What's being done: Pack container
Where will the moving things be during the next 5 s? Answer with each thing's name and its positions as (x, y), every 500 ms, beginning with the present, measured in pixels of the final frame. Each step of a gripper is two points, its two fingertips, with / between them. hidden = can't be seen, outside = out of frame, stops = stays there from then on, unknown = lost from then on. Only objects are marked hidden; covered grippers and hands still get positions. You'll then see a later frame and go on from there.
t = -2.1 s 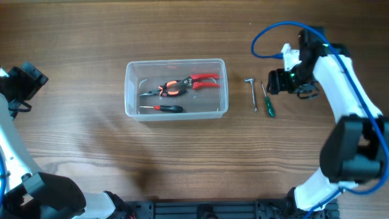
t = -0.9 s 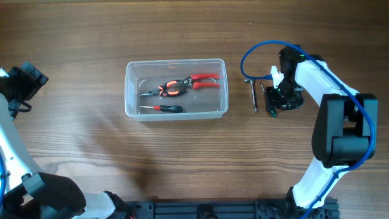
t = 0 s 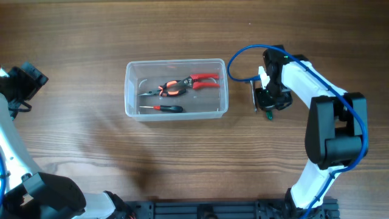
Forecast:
green-handled screwdriver: (267, 103) hidden hidden hidden (197, 106) stops
robot's right gripper: (266, 109)/(268, 109) (251, 55)/(253, 54) (182, 96)/(182, 93) (196, 102)/(196, 99) (200, 107)/(203, 93) (218, 65)/(235, 53) (254, 93)/(268, 96) (256, 97)/(266, 98) (256, 99)/(265, 99) (258, 94)/(265, 95) (251, 86)/(259, 86)

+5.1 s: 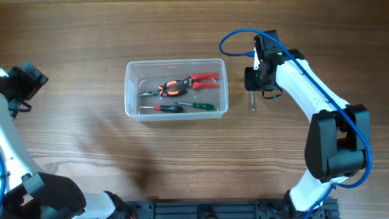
silver L-shaped socket wrench: (251, 94) (251, 93) (251, 93) (252, 87) (262, 57) hidden hidden (201, 99) stops
robot's right gripper: (249, 85)/(258, 85) (249, 91)/(258, 92) (250, 90)/(255, 91) (254, 91)/(254, 91) (253, 44)/(253, 44) (192, 82)/(192, 82) (191, 105)/(192, 96) (190, 85)/(196, 77) (208, 51)/(219, 47) (242, 61)/(252, 59) (262, 66)/(274, 63)

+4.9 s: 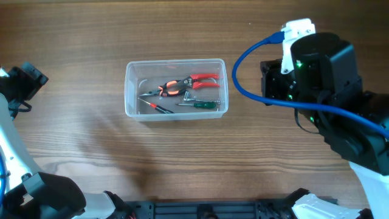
robot's right gripper: (263, 65)/(274, 63) (261, 68)/(276, 65) (251, 71)/(286, 62) (246, 73)/(288, 62) stops

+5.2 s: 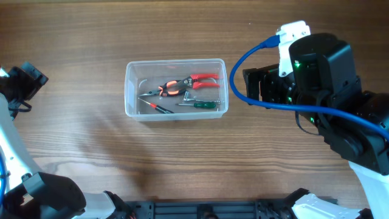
robot's right gripper: (245, 73)/(288, 62) (245, 73)/(288, 62) (245, 73)/(288, 62) (245, 73)/(288, 62) (245, 73)/(288, 62) (245, 73)/(288, 62) (245, 73)/(288, 62) (245, 73)/(288, 62) (245, 73)/(288, 62) (245, 73)/(288, 62) (278, 11)/(326, 12)

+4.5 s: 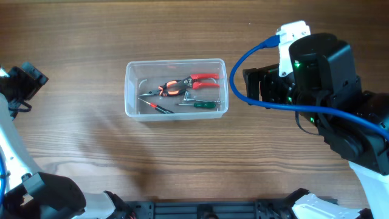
robot's left gripper: (18, 107)/(42, 81) (18, 107)/(42, 81) (18, 107)/(42, 81) (18, 107)/(43, 81) (18, 107)/(43, 81) (18, 107)/(43, 81) (18, 107)/(43, 81) (18, 107)/(43, 81) (18, 107)/(43, 81) (18, 107)/(43, 81) (19, 89)/(50, 65)
robot's right gripper: (245, 73)/(288, 62) (278, 11)/(326, 12) (322, 46)/(364, 58) (309, 94)/(344, 105) (300, 108)/(333, 117) (297, 111)/(329, 120) stops

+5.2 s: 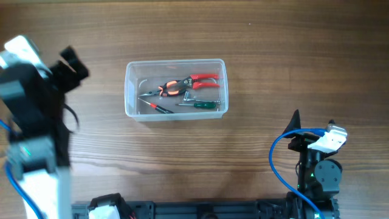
robot's left gripper: (38, 67)/(74, 49) (80, 120)/(110, 109) (88, 125)/(118, 116) stops

